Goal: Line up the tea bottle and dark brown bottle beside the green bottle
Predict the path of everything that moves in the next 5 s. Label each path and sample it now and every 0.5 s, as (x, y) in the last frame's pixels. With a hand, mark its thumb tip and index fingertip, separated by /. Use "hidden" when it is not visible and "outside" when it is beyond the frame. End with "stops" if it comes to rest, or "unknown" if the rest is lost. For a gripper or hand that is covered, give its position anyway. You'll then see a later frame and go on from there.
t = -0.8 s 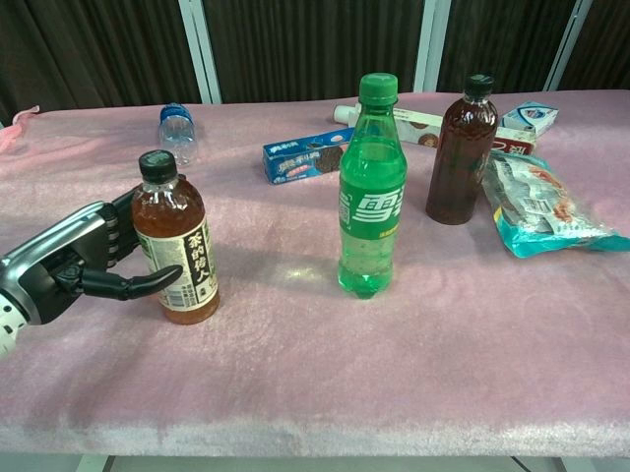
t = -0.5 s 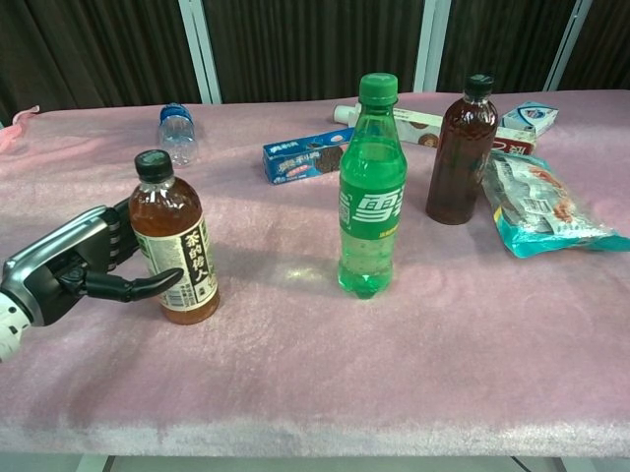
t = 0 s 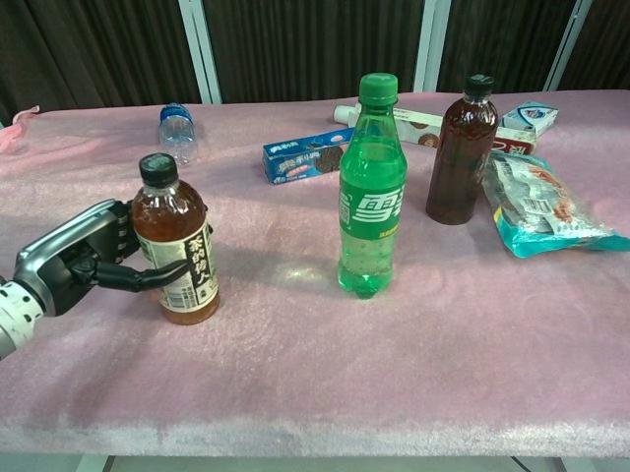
tea bottle with cream label: (178, 243) (188, 228) (263, 192) (307, 214) (311, 221) (304, 223) (298, 223) stops
left robot hand: (187, 265)/(204, 208) (203, 245)/(208, 191) (282, 214)/(282, 157) (325, 235)/(328, 177) (330, 241)/(331, 181) (321, 241)/(320, 166) (237, 232)/(236, 138) outside outside outside outside
right robot hand: outside outside outside outside outside outside outside outside (551, 148)/(539, 100) (510, 153)/(501, 106) (462, 152)/(457, 110)

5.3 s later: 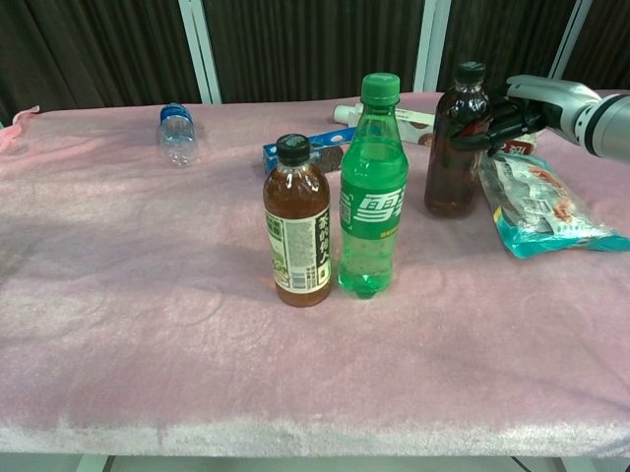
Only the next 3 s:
dark brown bottle: (458, 144) (452, 147) (456, 192) (448, 206) (448, 213) stops
right robot hand: (452, 142)/(449, 107) (450, 154)/(448, 104) (455, 204)/(451, 147) (448, 215)/(445, 162) (448, 222)/(446, 169) (453, 228)/(448, 171) (457, 230)/(449, 168)

